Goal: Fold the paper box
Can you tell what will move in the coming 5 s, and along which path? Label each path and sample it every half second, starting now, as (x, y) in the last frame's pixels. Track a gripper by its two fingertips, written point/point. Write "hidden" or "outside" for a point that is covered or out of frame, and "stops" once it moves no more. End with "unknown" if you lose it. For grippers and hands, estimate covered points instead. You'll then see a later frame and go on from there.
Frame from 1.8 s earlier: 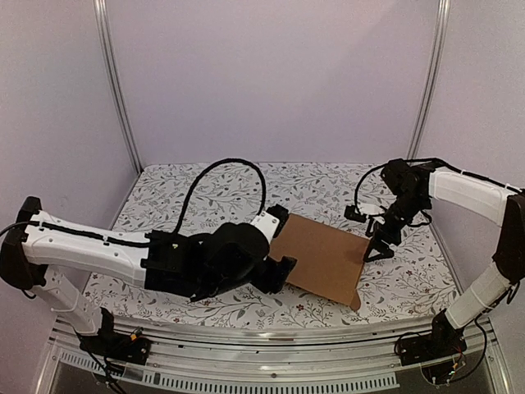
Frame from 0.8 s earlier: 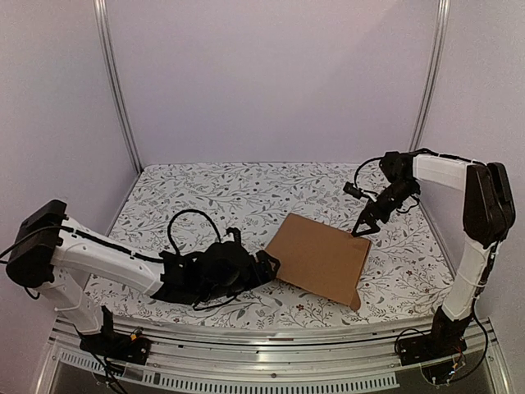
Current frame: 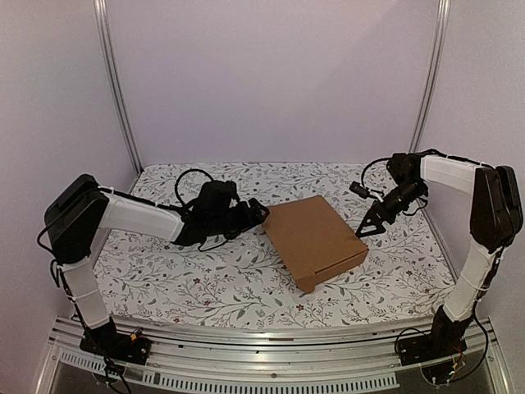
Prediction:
brown cardboard box: (313, 242) (313, 242) (314, 241) (314, 241) (315, 240) (315, 240) (315, 240) (315, 240) (318, 231) (331, 220) (332, 219)
robot's left gripper: (249, 224)/(269, 212) (282, 282)/(300, 297) (302, 283)/(308, 290) (290, 284)/(301, 291) (308, 285)/(316, 292) (310, 281)/(317, 287) (279, 268)/(300, 283) (256, 263)/(279, 275) (251, 260)/(275, 271) (246, 245)/(275, 258) (244, 223)/(271, 230)
robot's right gripper: (359, 234)/(365, 224) (357, 235)/(364, 225) (355, 236)/(360, 228) (354, 236)/(359, 229) (354, 236)/(358, 229) (353, 236)/(358, 230) (349, 209)/(355, 206) (346, 223)/(351, 223) (350, 215)/(354, 216) (364, 207)/(367, 209) (368, 202)/(373, 206)

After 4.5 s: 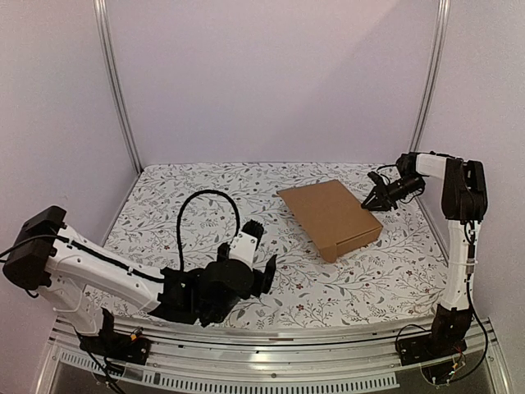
brown cardboard box: (332, 219) (332, 219) (332, 220) (333, 219) (339, 214) (338, 217) (321, 224) (315, 228) (312, 237) (310, 243) (310, 243)
robot's left gripper: (245, 243)/(275, 256) (246, 224)/(272, 231) (251, 228)/(276, 236) (258, 231)/(283, 239) (260, 234)/(284, 242) (307, 203)/(328, 209) (281, 230)/(303, 239) (262, 255)/(287, 262) (224, 257)/(252, 261) (223, 270)/(245, 267) (237, 269)/(258, 266)
robot's right gripper: (365, 207)/(367, 209) (368, 201)/(374, 204) (367, 203)/(372, 206) (369, 207)/(372, 209) (380, 209)/(383, 211) (379, 209)/(383, 211) (370, 196)/(375, 198) (343, 200)/(348, 200) (348, 225)/(351, 228) (343, 201)/(348, 202) (340, 215)/(343, 216)

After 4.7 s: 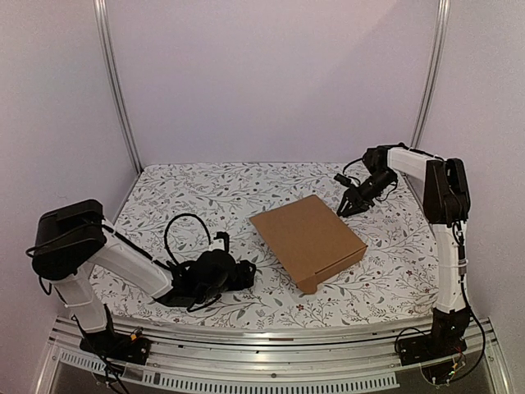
brown cardboard box: (310, 243) (309, 243) (308, 244) (309, 242) (317, 229) (328, 218) (333, 212) (303, 228) (296, 238) stops
robot's left gripper: (233, 270)/(255, 267) (239, 269)/(260, 265) (240, 269)/(261, 265) (242, 269)/(263, 266) (245, 264)/(265, 262) (277, 252)/(298, 252) (305, 238)/(325, 242) (299, 247)/(321, 256) (291, 263)/(313, 277) (292, 263)/(314, 285) (204, 158)/(238, 171)
robot's right gripper: (339, 214)/(344, 215) (336, 215)/(340, 216) (334, 211)/(337, 214) (334, 216)/(337, 219) (338, 217)/(340, 219) (347, 220)/(350, 223) (337, 219)/(340, 222) (304, 242)/(307, 243) (305, 243)/(307, 243) (323, 222)/(327, 223) (364, 201)/(363, 191)

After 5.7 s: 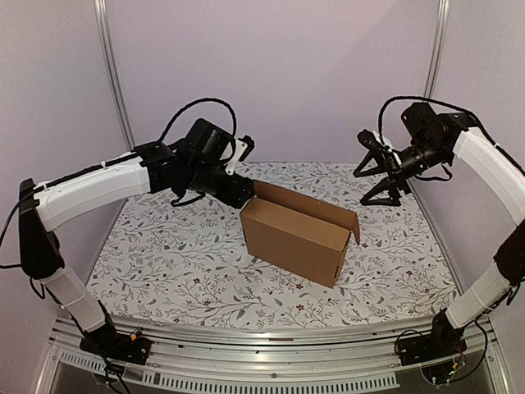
robot's left gripper: (231, 182)/(253, 194) (230, 187)/(246, 194) (237, 191)/(248, 196) (247, 182)/(252, 183) (234, 184)/(248, 189) (223, 183)/(239, 188) (239, 194)/(247, 197) (238, 181)/(245, 183) (240, 182)/(247, 184) (246, 176)/(246, 176) (240, 182)/(247, 183)
robot's right gripper: (362, 202)/(355, 176) (293, 232)/(292, 222) (292, 219)/(293, 211) (292, 219)/(292, 212) (291, 218)/(292, 211) (279, 212)/(279, 205) (275, 213)/(275, 206) stops

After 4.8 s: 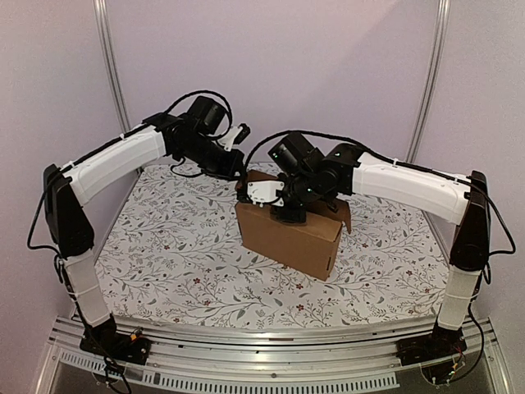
brown cardboard box: (290, 231) (290, 231) (289, 229) (289, 227) (290, 224) (291, 221) stops
robot's left gripper: (245, 178)/(246, 178) (234, 182)/(243, 185) (241, 186)/(243, 187) (245, 186)/(245, 186) (243, 187)/(243, 187) (244, 187)/(244, 187) (246, 187)/(246, 187) stops
robot's right gripper: (274, 212)/(274, 206) (274, 212)/(274, 206) (274, 212)/(274, 206) (273, 212)/(273, 206) (278, 205)/(279, 199) (279, 203)/(280, 197) (279, 203)/(280, 197) (299, 198)/(301, 184) (375, 191)/(378, 174) (363, 201)/(364, 185) (353, 205)/(353, 194)

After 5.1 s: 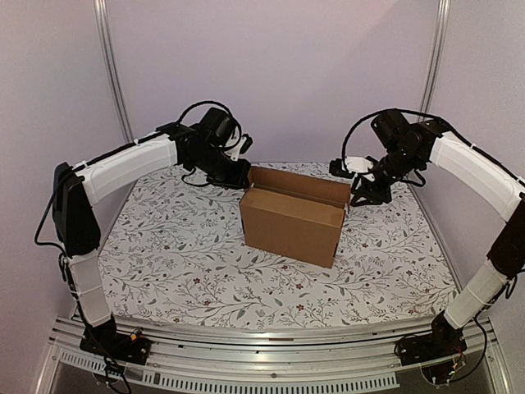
robot's right gripper: (352, 204)/(352, 193) (349, 204)/(350, 192) (348, 199)/(350, 186) (349, 199)/(351, 184) (351, 196)/(353, 183) (349, 198)/(350, 183) (350, 207)/(348, 193) (348, 210)/(345, 196) (350, 213)/(347, 199) stops

